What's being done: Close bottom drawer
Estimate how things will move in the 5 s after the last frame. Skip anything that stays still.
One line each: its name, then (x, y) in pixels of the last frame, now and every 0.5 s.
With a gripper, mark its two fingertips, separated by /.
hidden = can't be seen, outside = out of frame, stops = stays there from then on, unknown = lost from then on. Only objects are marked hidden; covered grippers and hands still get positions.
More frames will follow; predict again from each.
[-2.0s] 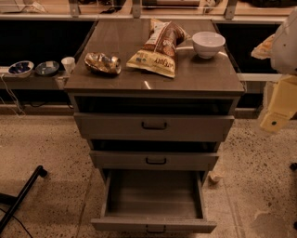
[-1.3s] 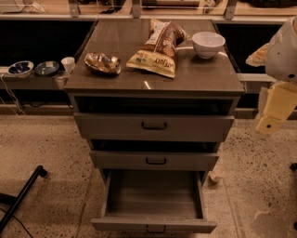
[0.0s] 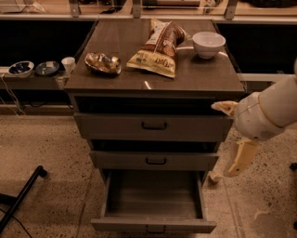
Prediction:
robot gripper with yellow fingers: (212, 106)/(225, 175) (193, 144)/(208, 210) (189, 156)/(202, 221) (187, 158)/(200, 221) (183, 171)/(198, 230) (181, 183)/(197, 236) (181, 185)/(197, 236) (185, 197)/(201, 236) (186, 203)/(201, 236) (185, 207)/(199, 236) (181, 218)/(193, 236)

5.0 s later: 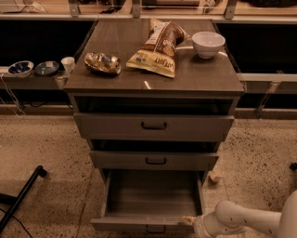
grey bottom drawer with black handle: (154, 201) (154, 201) (154, 202) (154, 202) (154, 203) (154, 203) (154, 203) (154, 199) (154, 197) (154, 195) (154, 192)
robot gripper with yellow fingers: (181, 218)/(193, 236) (180, 221)/(190, 236) (179, 226)/(185, 236) (178, 233)/(180, 236) (177, 235)/(178, 236) (176, 236)/(178, 236) (175, 232)/(176, 236) (174, 228)/(175, 231) (174, 225)/(174, 228) (173, 221)/(174, 224) (173, 217)/(174, 220)

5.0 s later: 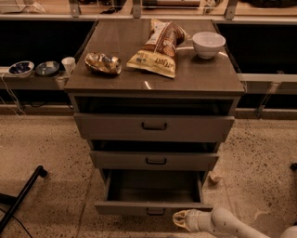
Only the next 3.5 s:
grey bottom drawer with black handle: (154, 192) (154, 189) (154, 187) (154, 184) (154, 181) (154, 179) stops
robot gripper with yellow fingers: (173, 217)/(174, 220) (170, 211)/(171, 214) (167, 205)/(168, 208) (166, 201)/(166, 204) (164, 197)/(165, 200) (163, 191)/(163, 194) (161, 187)/(161, 190) (161, 187)/(162, 189)

